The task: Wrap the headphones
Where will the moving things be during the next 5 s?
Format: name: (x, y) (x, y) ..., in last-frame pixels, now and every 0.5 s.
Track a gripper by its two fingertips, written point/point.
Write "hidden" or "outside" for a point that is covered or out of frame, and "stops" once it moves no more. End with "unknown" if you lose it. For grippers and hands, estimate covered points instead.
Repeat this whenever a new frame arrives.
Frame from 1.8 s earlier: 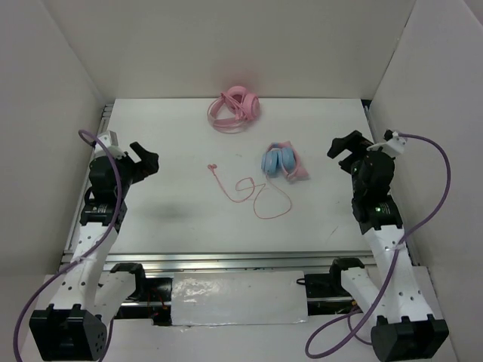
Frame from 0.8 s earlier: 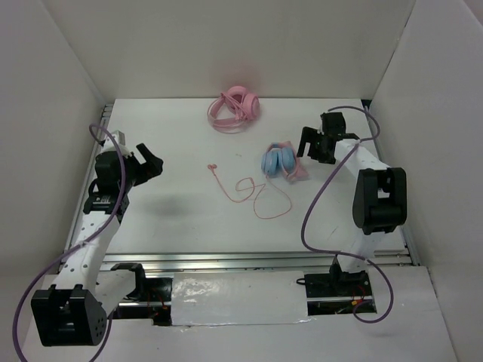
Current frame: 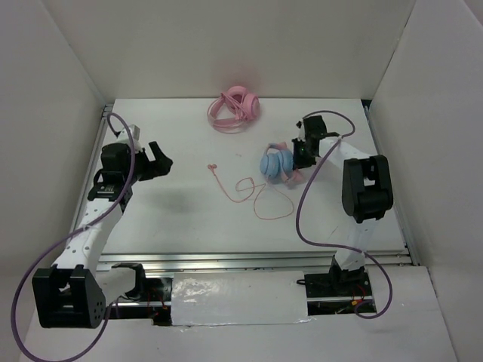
blue and pink cat-ear headphones with cable: (280, 164) (259, 173) (251, 179) (248, 182) (244, 181) (237, 179) (235, 180) (230, 152) (213, 105) (197, 76) (189, 91)
robot's left gripper: (150, 165)/(172, 161) (208, 158)/(223, 166) (215, 165)/(229, 174) (220, 166)/(230, 173) (220, 169)/(229, 174) (214, 166)/(221, 169) (213, 166)/(219, 168) (204, 141)/(210, 143) (185, 94)/(192, 95) (167, 65)/(174, 65) (151, 66)/(158, 66)
robot's right gripper: (293, 168)/(294, 168) (262, 153)/(263, 151) (260, 162)/(260, 160) (254, 162)/(254, 160) (252, 162)/(253, 160) (244, 164)/(247, 159) (230, 162)/(250, 141) (257, 184)/(278, 163) (246, 196)/(263, 179) (215, 185)/(229, 171) (213, 167)/(213, 167)

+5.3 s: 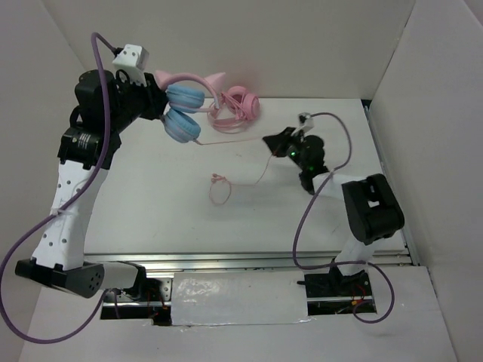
blue and pink cat-ear headphones with cable: (186, 106) (218, 126) (248, 162) (242, 159) (225, 134) (212, 116) (206, 105) (193, 73) (190, 66) (185, 61) (179, 65)
robot's left gripper: (163, 93)/(170, 94) (194, 111)/(199, 115) (224, 156)/(228, 160) (216, 155)/(220, 157) (200, 142)/(204, 142) (190, 124)/(194, 124) (187, 117)/(191, 116) (176, 80)/(180, 79) (176, 74)/(180, 73) (166, 63)/(169, 63) (164, 68)/(168, 68)
robot's right gripper: (262, 139)/(262, 139) (286, 90)/(286, 90) (281, 84)/(281, 84) (250, 107)/(250, 107) (230, 149)/(230, 149) (230, 171)/(230, 171) (225, 183)/(240, 173) (209, 171)/(227, 157) (205, 156)/(224, 145) (193, 163)/(208, 148) (219, 173)/(235, 153)

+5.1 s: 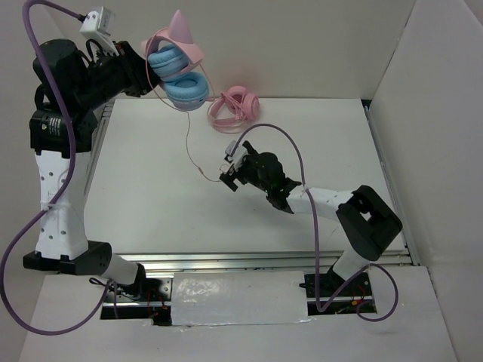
blue and pink cat-ear headphones with cable: (178, 66) (178, 68) (177, 70) (173, 68) (160, 54) (155, 59) (166, 76) (206, 129) (231, 168) (234, 173) (217, 132)
robot's left gripper: (164, 69)/(167, 69) (164, 71)/(168, 71) (164, 72)/(168, 72) (157, 72)/(161, 73) (139, 67)/(143, 66) (123, 71)/(128, 70) (148, 83)/(151, 82) (200, 123)/(203, 125) (219, 178)/(222, 181) (211, 170)/(214, 172) (190, 142)/(194, 142)
robot's right gripper: (221, 174)/(236, 153) (199, 181)/(210, 157) (177, 175)/(187, 151) (179, 158)/(179, 158) (220, 191)/(220, 191) (228, 201)/(228, 201) (238, 172)/(238, 172) (261, 126)/(261, 126) (271, 104)/(271, 104) (248, 123)/(248, 123) (244, 143)/(244, 143)

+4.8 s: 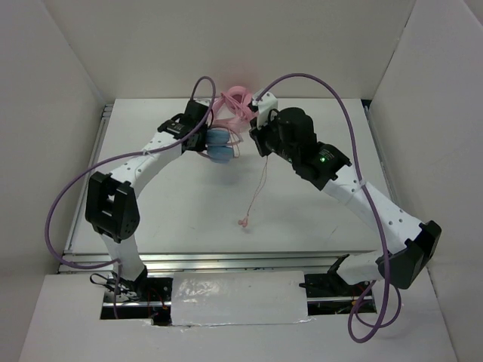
blue and pink cat-ear headphones with cable: (221, 140) (209, 114) (204, 107) (204, 105) (206, 115) (239, 163) (246, 176) (232, 153) (219, 127) (214, 98) (216, 103)
robot's left gripper: (195, 146)/(198, 146) (182, 123)/(186, 123) (176, 110)/(180, 110) (184, 106)/(188, 106) (186, 111)/(190, 112) (218, 160)/(221, 163) (220, 166)/(223, 169) (195, 151)/(199, 152) (193, 136)/(197, 136) (188, 106)/(193, 106) (186, 110)/(191, 110)
robot's right gripper: (250, 134)/(250, 134) (226, 163)/(226, 163) (220, 157)/(220, 157) (210, 164)/(212, 160) (234, 139)/(234, 139) (262, 92)/(262, 92) (246, 113)/(246, 113) (253, 132)/(253, 132) (237, 167)/(238, 167) (222, 165)/(241, 151) (213, 171)/(229, 151)

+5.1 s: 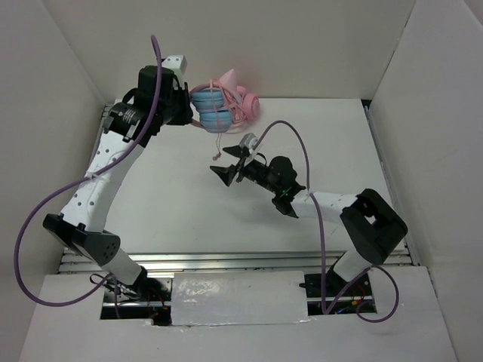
blue and pink cat-ear headphones with cable: (216, 105) (214, 104) (211, 103) (209, 108) (208, 108) (199, 100) (198, 100) (222, 124) (252, 159) (251, 177) (240, 179)
robot's left gripper: (188, 112)/(192, 112) (183, 108)/(188, 108) (183, 110)/(187, 110) (182, 115)/(186, 115) (181, 115)/(185, 115) (171, 108)/(176, 108) (169, 110)/(173, 110) (203, 124)/(206, 125) (236, 147)/(238, 150) (234, 163)/(236, 166) (223, 167)/(225, 170)
robot's right gripper: (210, 166)/(222, 149) (201, 136)/(204, 132) (225, 148)/(225, 148) (220, 167)/(235, 144) (200, 143)/(202, 140) (223, 158)/(223, 158) (235, 159)/(235, 159) (234, 159)/(234, 159) (254, 148)/(254, 148) (270, 171)/(270, 171) (260, 173)/(260, 173)

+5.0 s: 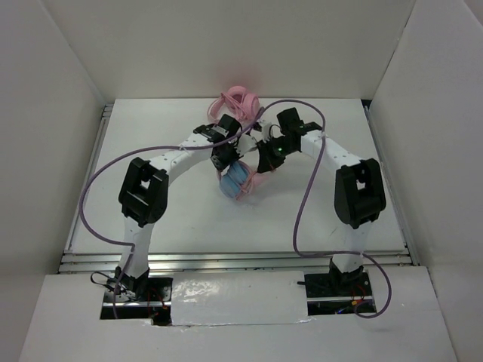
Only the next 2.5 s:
blue and pink cat-ear headphones with cable: (240, 179) (228, 177) stops
robot's left gripper: (222, 167)/(223, 170) (208, 167)/(209, 169) (199, 156)/(212, 173) (198, 146)/(213, 162) (189, 141)/(207, 150) (132, 164)/(159, 158)
robot's right gripper: (258, 172)/(259, 172) (242, 159)/(244, 159) (236, 153)/(244, 153) (240, 144)/(249, 145) (250, 140)/(266, 143) (292, 154)/(314, 159)

